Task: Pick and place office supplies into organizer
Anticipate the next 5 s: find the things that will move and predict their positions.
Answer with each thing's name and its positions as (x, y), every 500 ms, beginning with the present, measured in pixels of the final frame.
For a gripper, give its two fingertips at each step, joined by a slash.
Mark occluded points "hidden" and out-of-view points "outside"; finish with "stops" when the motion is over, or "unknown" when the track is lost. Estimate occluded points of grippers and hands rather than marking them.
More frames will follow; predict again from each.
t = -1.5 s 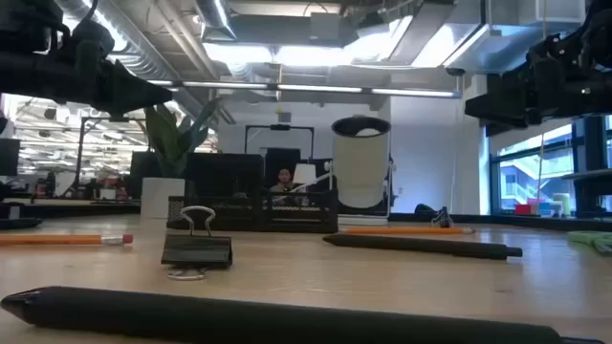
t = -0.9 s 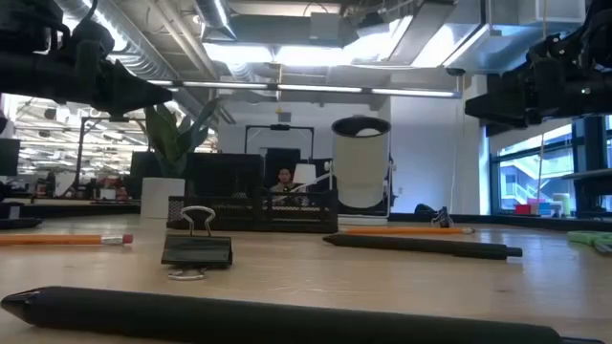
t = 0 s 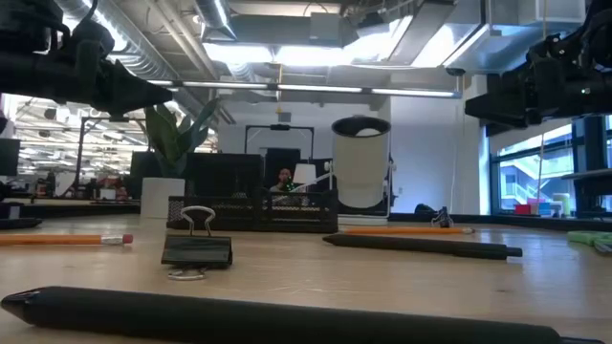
robot's left gripper: (170, 97)/(169, 96) (170, 97)/(169, 96) (170, 97)/(169, 96) (170, 97)/(169, 96) (170, 97)/(169, 96) (170, 97)/(169, 96) (170, 97)/(169, 96) (170, 97)/(169, 96) (170, 97)/(169, 96) (170, 98)/(168, 90) (167, 43)/(158, 30)

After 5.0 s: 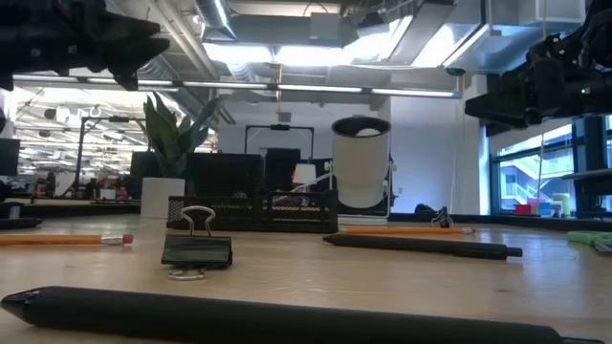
robot's left gripper: (167, 43)/(158, 30) (168, 95)/(168, 90) (66, 141)/(79, 143) (51, 154)/(61, 157) (15, 168)/(34, 172) (21, 187)/(40, 193) (16, 209)/(35, 217) outside/(3, 236) outside/(7, 236) (11, 233)/(18, 237) (22, 231)/(24, 233)

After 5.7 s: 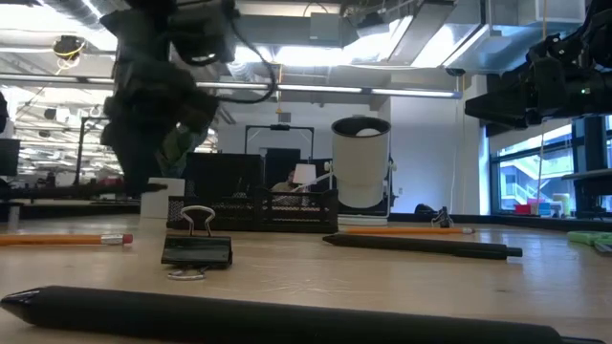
black pen: (81, 191) (138, 175) (195, 158) (238, 151) (229, 182) (223, 201) hidden hidden hidden hidden hidden
robot's left gripper: (135, 188)/(136, 188) (229, 122)/(229, 120) (259, 76)/(259, 75) (254, 126)/(255, 125) (249, 156)/(250, 156) (252, 155)/(254, 154) (249, 73)/(248, 66) (119, 107)/(114, 97) outside outside outside

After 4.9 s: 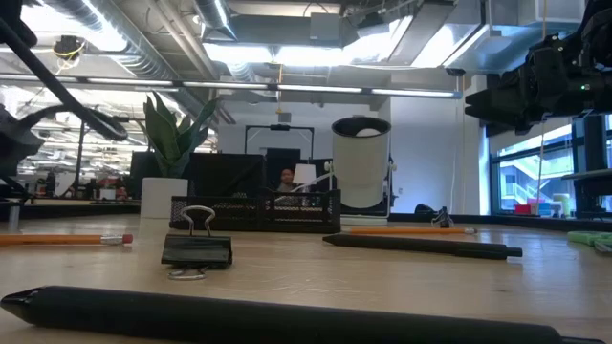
orange pencil: (50, 240) (50, 235) (55, 226) (69, 223) (82, 224) stops
robot's right gripper: (464, 94)/(464, 104) (464, 95)/(464, 105) (465, 94)/(464, 105) (483, 79)/(468, 95) (479, 97)/(461, 110) (434, 79)/(415, 92) (367, 56)/(354, 73) (313, 117)/(305, 131) (236, 168)/(239, 170) (193, 206)/(204, 204) (192, 214)/(203, 211)

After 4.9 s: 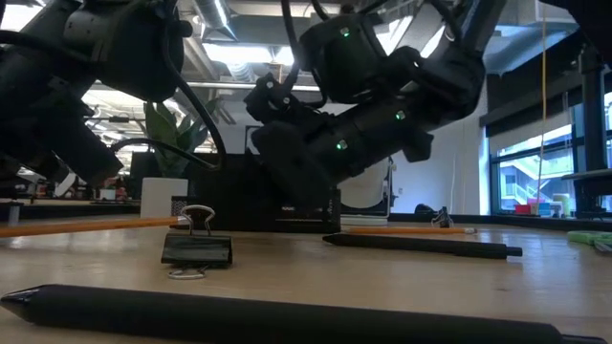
orange pencil: (85, 226) (85, 226) (85, 226) (85, 226) (87, 227) (103, 220) (168, 168) (233, 115) (256, 113) (251, 142) (248, 166)
robot's left gripper: outside outside outside outside outside outside (93, 138)/(89, 136) (84, 161)/(84, 161) (84, 168)/(83, 169) (88, 167)/(88, 167) (89, 166)/(89, 167)
robot's right gripper: (192, 215)/(203, 212) (189, 210)/(200, 208) (172, 220)/(184, 217) (174, 220)/(181, 219) (180, 225)/(181, 225) (198, 221)/(199, 220) (281, 144)/(281, 143) (307, 74)/(306, 72) (311, 84)/(309, 83) (295, 129)/(294, 128) (291, 128)/(286, 122)

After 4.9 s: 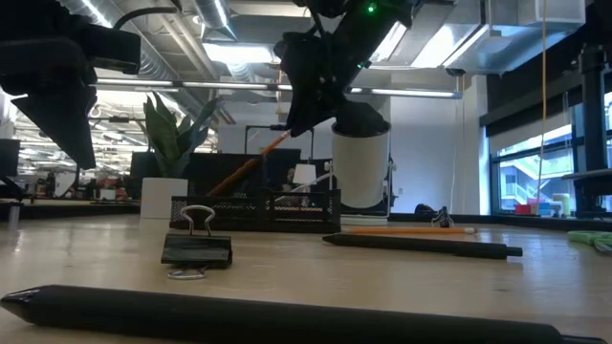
red pen: hidden hidden hidden hidden hidden hidden hidden hidden hidden (128, 173) (186, 167)
robot's left gripper: (89, 166)/(89, 167) (95, 164)/(94, 166) (111, 151)/(104, 147) (36, 154)/(15, 142) outside outside outside outside outside (140, 160)/(139, 162) (218, 150)/(219, 153)
robot's right gripper: (291, 129)/(287, 123) (297, 96)/(290, 84) (358, 39)/(351, 39) (409, 82)/(407, 82) (407, 77)/(406, 76) (407, 78)/(406, 78) stops

